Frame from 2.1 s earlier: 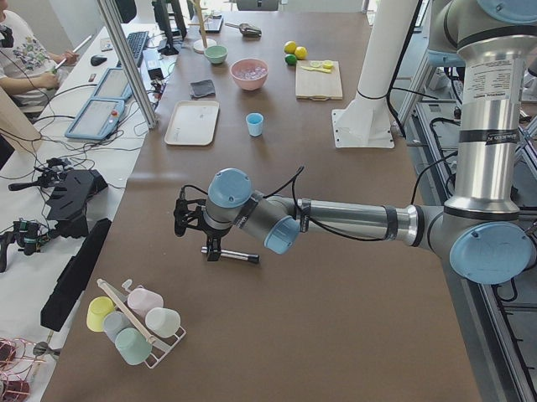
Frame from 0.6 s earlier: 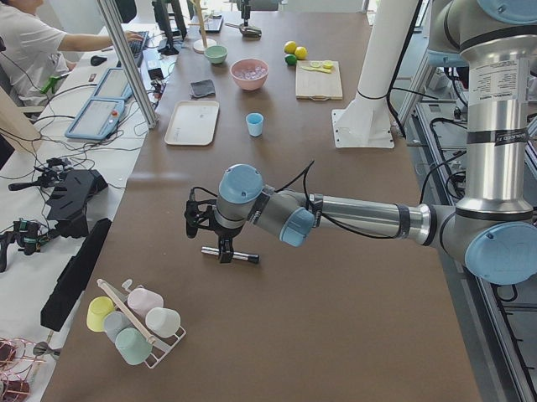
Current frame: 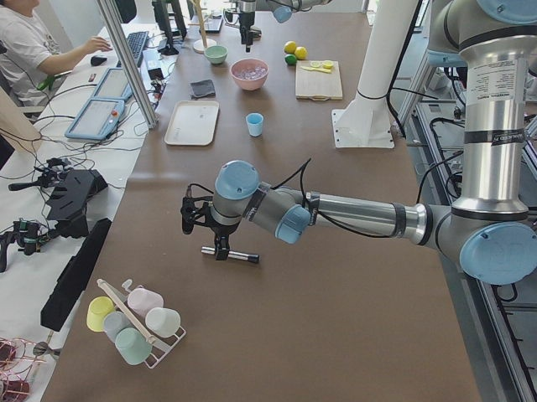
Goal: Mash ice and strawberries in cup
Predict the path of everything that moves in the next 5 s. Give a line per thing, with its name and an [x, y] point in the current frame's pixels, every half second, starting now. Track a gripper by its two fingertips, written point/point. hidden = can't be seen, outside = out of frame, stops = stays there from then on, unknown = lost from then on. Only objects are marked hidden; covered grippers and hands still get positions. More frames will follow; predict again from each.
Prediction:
robot's right gripper: [248, 54]/[243, 46] [255, 72]/[249, 63] [252, 77]/[246, 69] [252, 78]/[247, 70] [253, 78]/[248, 70] [254, 78]/[249, 71] [255, 79]/[251, 73] [255, 79]/[252, 74] [254, 78]/[252, 75] [253, 77]/[252, 75] [249, 73]/[248, 71]

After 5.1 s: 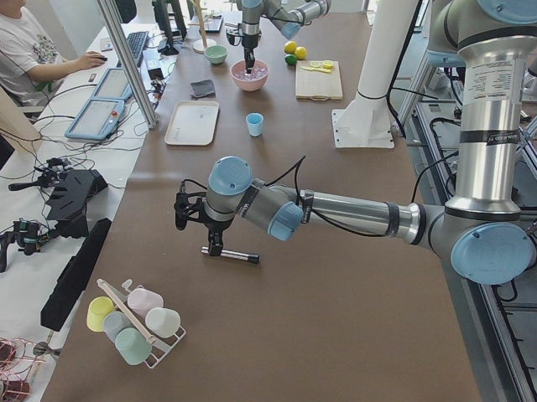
clear ice cube: [249, 73] [250, 88] [252, 103] [253, 115] hidden hidden hidden hidden hidden hidden hidden
robot's left gripper: [211, 250]/[211, 221] [210, 250]/[210, 221] [209, 249]/[209, 220] [208, 249]/[208, 220] [206, 247]/[207, 218] [206, 247]/[206, 218] [206, 246]/[207, 218] [205, 244]/[205, 216] [201, 239]/[202, 211] stops
robot's right gripper: [249, 75]/[248, 73] [250, 93]/[250, 91] [254, 110]/[253, 107] [251, 118]/[251, 115] [253, 121]/[253, 117] [251, 118]/[250, 109] [241, 89]/[240, 81] [246, 68]/[247, 60] [249, 65]/[253, 57] [253, 70]/[257, 62] [255, 78]/[259, 69]

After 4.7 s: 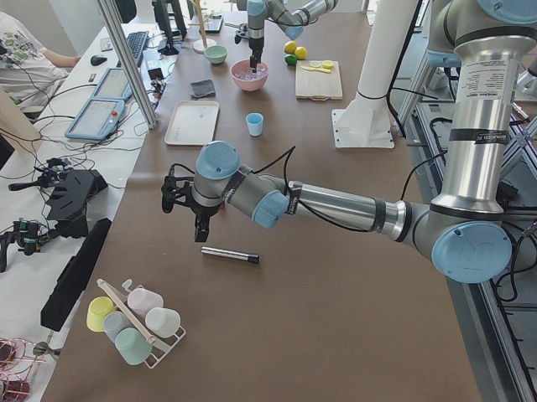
robot's right gripper: [255, 74]/[259, 65] [255, 79]/[258, 71] [255, 80]/[258, 73] stops

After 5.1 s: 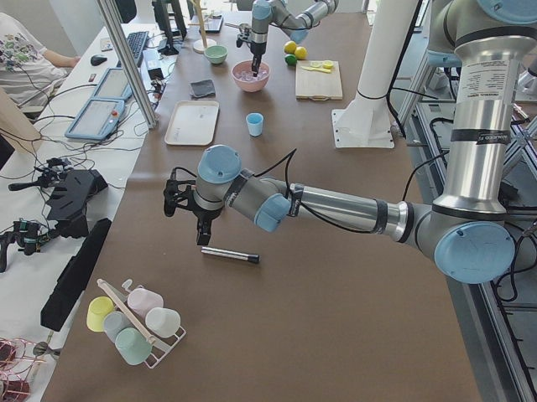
clear ice cube: [255, 77] [251, 90] [248, 102] [244, 115] [249, 116] [254, 116] [258, 116] [255, 115] hidden hidden hidden
robot's right gripper: [255, 78]/[256, 75] [250, 80]/[251, 77] [245, 99]/[246, 96] [244, 114]/[246, 111] [247, 115]/[248, 112] [255, 114]/[257, 111] [258, 116]/[259, 113] [254, 114]/[256, 111] [255, 116]/[256, 113] [253, 118]/[256, 111] [243, 107]/[247, 97]

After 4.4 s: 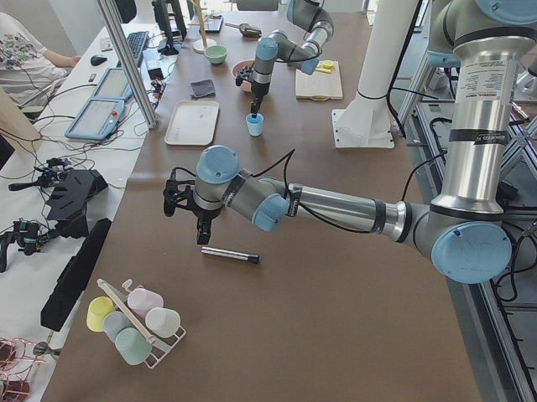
robot's right gripper: [254, 118]/[256, 112] [245, 110]/[249, 100] [242, 86]/[245, 77] [244, 68]/[247, 59] [246, 67]/[249, 58] [249, 74]/[251, 66] [247, 81]/[249, 73] [247, 81]/[249, 74] stops

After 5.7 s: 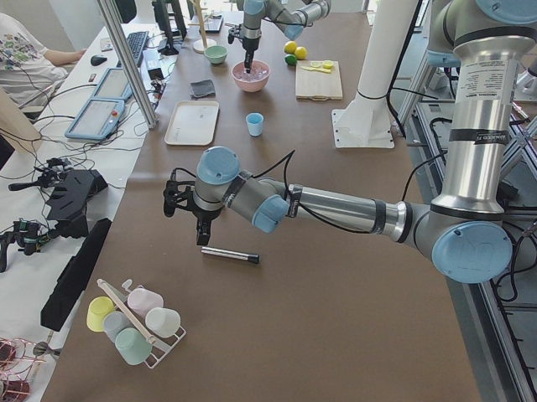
clear ice cube: [248, 73] [246, 88] [247, 102] [250, 112] hidden hidden hidden hidden hidden hidden hidden
robot's left gripper: [200, 240]/[202, 211] [200, 240]/[202, 212] [201, 239]/[203, 211] [201, 238]/[203, 210] [201, 238]/[204, 210] [201, 238]/[203, 210] [200, 235]/[203, 207] [202, 224]/[205, 197] [207, 208]/[212, 184] [208, 187]/[214, 166] [210, 184]/[216, 165]
robot's right gripper: [248, 74]/[249, 71] [247, 85]/[247, 82] [247, 104]/[248, 101] [249, 114]/[250, 110] [255, 118]/[256, 115] [254, 119]/[255, 116] [251, 121]/[253, 112] [233, 99]/[237, 89] [217, 50]/[221, 42] [235, 15]/[235, 6] [255, 7]/outside

